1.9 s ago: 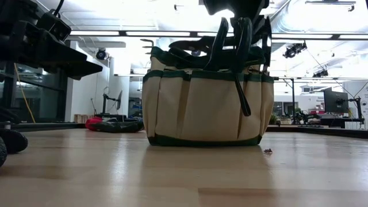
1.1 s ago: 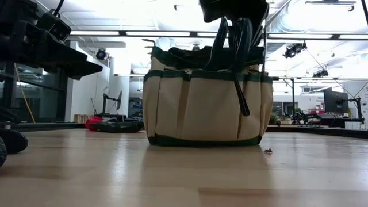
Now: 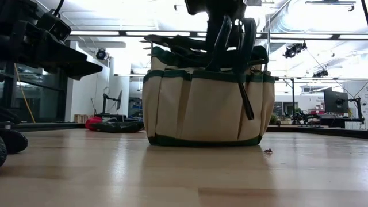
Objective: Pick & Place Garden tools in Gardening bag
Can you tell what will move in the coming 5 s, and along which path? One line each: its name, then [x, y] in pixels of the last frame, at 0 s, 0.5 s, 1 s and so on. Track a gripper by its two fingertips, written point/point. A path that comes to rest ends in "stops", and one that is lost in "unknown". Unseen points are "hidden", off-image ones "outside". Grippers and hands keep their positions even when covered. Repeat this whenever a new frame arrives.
robot's right gripper: [210, 49]/[210, 51] [241, 58]/[241, 60] [247, 57]/[247, 59] [243, 61]/[243, 63] [230, 58]/[230, 62] [212, 41]/[213, 45] [208, 27]/[212, 38] [218, 15]/[218, 29] [258, 1]/[254, 16] [310, 24]/[305, 42] [298, 41]/[292, 58]

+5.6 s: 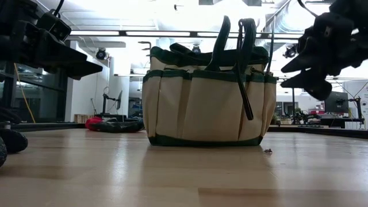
robot's left gripper: [101, 71]/[87, 62] [101, 71]/[87, 63] [101, 71]/[87, 63] [101, 71]/[87, 63] [101, 71]/[87, 63] [101, 71]/[87, 63] [101, 71]/[87, 63] [97, 70]/[86, 49] [98, 56]/[96, 30] [106, 71]/[117, 60] [113, 87]/[125, 83]
robot's right gripper: [282, 71]/[281, 83] [281, 68]/[276, 77] [294, 60]/[285, 67] [294, 47]/[286, 54] stops

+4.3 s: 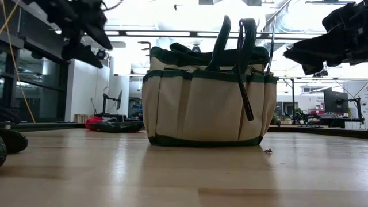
black glove with red cuff: [114, 125] [114, 125] [114, 125] [114, 125] [114, 125] [114, 125] [119, 126] [122, 126] [123, 126] [122, 121] [123, 102]
robot's left gripper: [103, 62]/[111, 46] [111, 81]/[123, 75] [111, 92]/[124, 92] [105, 103]/[117, 108] [98, 110]/[109, 115] [95, 120]/[107, 125] [98, 132]/[110, 135] [101, 134]/[107, 135] [105, 135]/[106, 135] [110, 120]/[110, 120] [111, 89]/[111, 89]

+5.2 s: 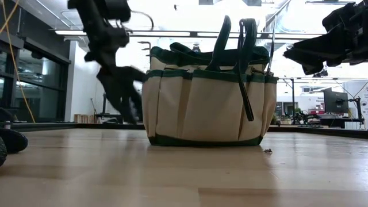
black glove with red cuff: hidden hidden hidden hidden hidden [235, 59] [235, 58] [237, 56] [239, 53] [248, 47] [247, 48]
black glove with red cuff: [123, 92] [131, 52] [153, 18] [181, 12] [192, 31] [193, 39] [191, 40] [194, 47] [199, 43] [206, 42] hidden
robot's left gripper: [114, 75]/[114, 75] [120, 41]/[120, 41] [135, 4]/[135, 4] outside [176, 16]/[176, 16] [182, 33]/[182, 33] [180, 34]/[180, 34] [185, 45]/[185, 45] [189, 38]/[189, 38] [194, 35]/[194, 35] [193, 53]/[193, 53]

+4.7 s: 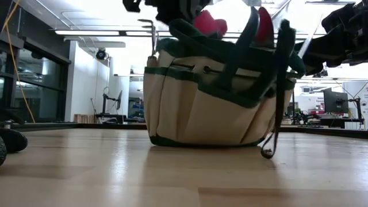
beige and green gardening bag: [218, 91] [214, 92] [211, 93] [211, 93] [211, 93] [213, 92] [212, 92] [209, 92] stops
black glove with red cuff: [253, 44] [243, 52] [235, 58] [235, 57] [235, 57] [241, 50] [242, 50] hidden hidden hidden hidden
black glove with red cuff: [208, 43] hidden hidden hidden [197, 55] [198, 47] [197, 56] hidden hidden hidden hidden
robot's left gripper: [196, 40]/[196, 40] [191, 62]/[191, 62] [190, 64]/[190, 64] [193, 53]/[193, 53] [191, 47]/[191, 47] [190, 39]/[190, 39] [189, 46]/[189, 46] [178, 76]/[178, 76] [178, 78]/[178, 78] [178, 78]/[178, 78] [183, 71]/[183, 71]

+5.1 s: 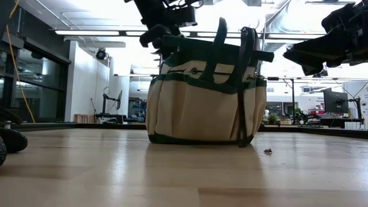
robot's right gripper: [293, 49]/[285, 55] [293, 49]/[285, 55] [293, 48]/[285, 55] [283, 45]/[280, 59] [263, 56]/[265, 67] [239, 57]/[243, 66] [226, 50]/[226, 61] [216, 56]/[218, 62] [221, 75]/[219, 73] [215, 74]/[213, 71] [215, 75]/[212, 73]

